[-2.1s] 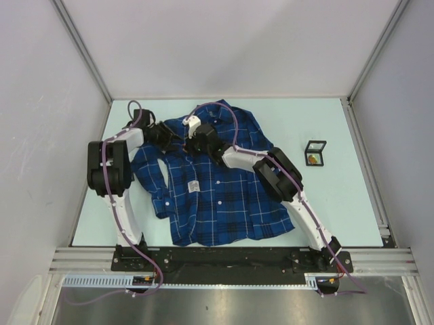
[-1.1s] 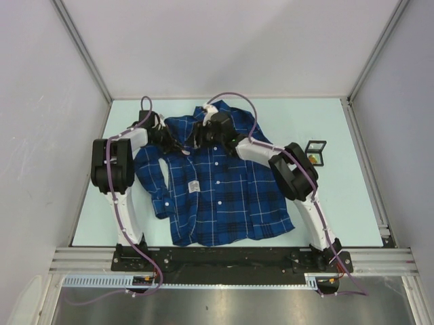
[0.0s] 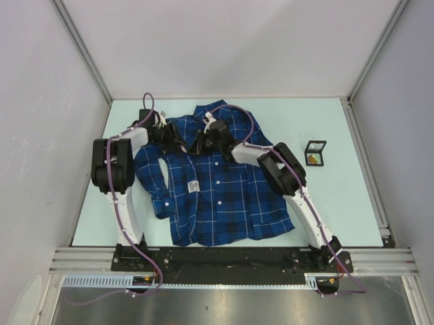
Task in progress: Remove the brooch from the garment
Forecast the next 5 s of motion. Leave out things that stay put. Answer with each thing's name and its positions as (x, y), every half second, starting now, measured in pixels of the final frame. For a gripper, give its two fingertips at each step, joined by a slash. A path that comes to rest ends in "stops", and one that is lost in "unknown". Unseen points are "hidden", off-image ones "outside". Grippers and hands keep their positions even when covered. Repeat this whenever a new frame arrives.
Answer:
round brooch: (184, 149) (182, 149) (182, 148) (185, 150) (186, 151) (186, 151) (184, 150) (183, 150) (182, 147) (180, 142) (178, 131)
robot's left gripper: (180, 150)/(187, 145) (175, 149)/(179, 146) (177, 148)/(180, 145) (182, 147)/(182, 147) (185, 147)/(185, 147) (184, 147)/(184, 147) (182, 146)/(182, 146) (181, 146)/(181, 146) (182, 146)/(182, 146) (177, 138)/(177, 138) (177, 127)/(177, 127)
robot's right gripper: (188, 152)/(189, 152) (188, 152)/(189, 152) (187, 151)/(188, 151) (187, 150)/(188, 151) (188, 146)/(190, 147) (187, 147)/(189, 148) (184, 148)/(186, 148) (184, 148)/(186, 148) (190, 147)/(196, 148) (196, 144)/(203, 146) (214, 135)/(219, 138)

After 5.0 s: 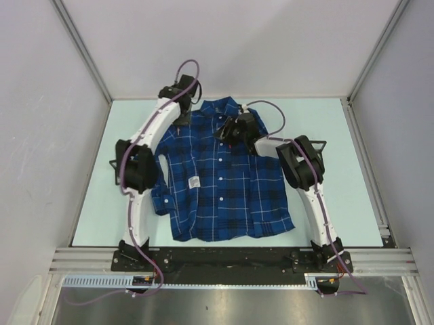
round brooch: (178, 131) (192, 130) (201, 130) (203, 132) (203, 133) (203, 134) (201, 133) (200, 131) (189, 135) (162, 145) hidden
robot's left gripper: (178, 126)/(178, 126) (190, 126)/(190, 126) (197, 125)/(197, 125) (200, 128)/(200, 128) (200, 128)/(200, 128) (201, 129)/(201, 129) (199, 128)/(199, 128) (198, 127)/(198, 127) (198, 128)/(198, 128) (176, 134)/(176, 134) (120, 166)/(120, 166)
robot's right gripper: (214, 135)/(220, 138) (216, 139)/(227, 140) (212, 137)/(221, 137) (206, 128)/(210, 129) (206, 129)/(208, 129) (204, 132)/(206, 132) (202, 131)/(204, 130) (201, 128)/(203, 128) (198, 128)/(203, 128) (209, 139)/(226, 137) (225, 162)/(240, 159)

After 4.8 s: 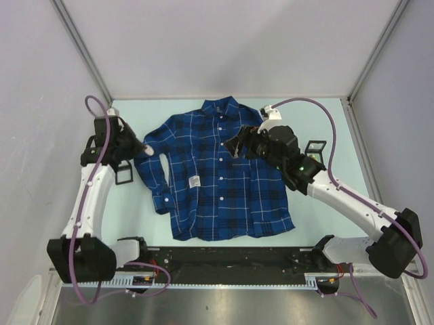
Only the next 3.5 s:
round brooch: (149, 150) hidden (115, 177) hidden hidden hidden (123, 174) (125, 175)
robot's left gripper: (145, 146)/(145, 146) (112, 174)/(112, 174) (112, 175)/(112, 175) (115, 171)/(115, 171) (117, 170)/(117, 170) (117, 172)/(118, 171) (115, 169)/(125, 167) (127, 149)/(147, 140)
robot's right gripper: (224, 144)/(241, 142) (230, 162)/(244, 160) (234, 159)/(249, 158) (237, 158)/(252, 156) (238, 158)/(252, 157) (239, 158)/(253, 156) (242, 155)/(256, 154) (262, 162)/(281, 162)

